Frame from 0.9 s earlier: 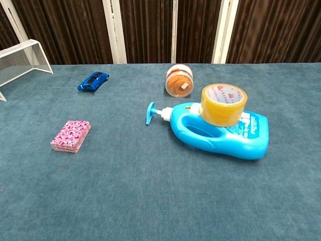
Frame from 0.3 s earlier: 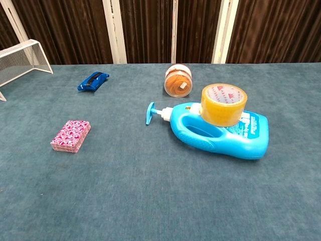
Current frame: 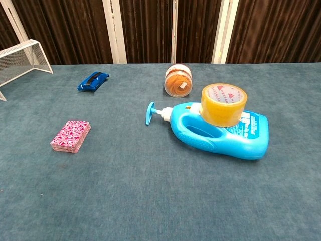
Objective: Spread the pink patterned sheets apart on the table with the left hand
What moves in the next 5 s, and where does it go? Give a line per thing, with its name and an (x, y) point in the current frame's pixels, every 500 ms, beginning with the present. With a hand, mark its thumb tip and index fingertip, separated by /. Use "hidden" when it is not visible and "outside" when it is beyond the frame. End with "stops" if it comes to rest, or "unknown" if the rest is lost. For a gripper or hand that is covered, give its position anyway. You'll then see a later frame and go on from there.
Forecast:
pink patterned card stack: (71, 135) (71, 135) (71, 135) (80, 133) (93, 136) (102, 152) (101, 155) stops
pink patterned card stack: (71, 137) (71, 137) (71, 137) (76, 135) (76, 135) (76, 135) (76, 135) (76, 135) (77, 134) (80, 130) (66, 124)
pink patterned card stack: (72, 138) (72, 138) (72, 138) (74, 137) (74, 137) (74, 137) (74, 137) (74, 137) (75, 137) (77, 137) (78, 137)
white and black robot hand: outside (16, 147)/(49, 100) (59, 151)/(84, 115) (73, 149)/(93, 119) (85, 153)/(107, 121) (88, 164)/(113, 129) (69, 151)/(98, 106) (57, 147)/(81, 106) (63, 149)/(84, 115) (68, 147)/(86, 116) (54, 142)/(73, 110)

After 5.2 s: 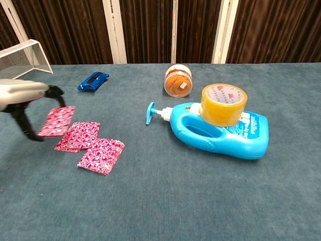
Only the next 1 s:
pink patterned card stack: (57, 122) (24, 162) (22, 168)
white and black robot hand: (43, 140)/(64, 106) (3, 181)/(36, 145) (0, 173)/(32, 128)

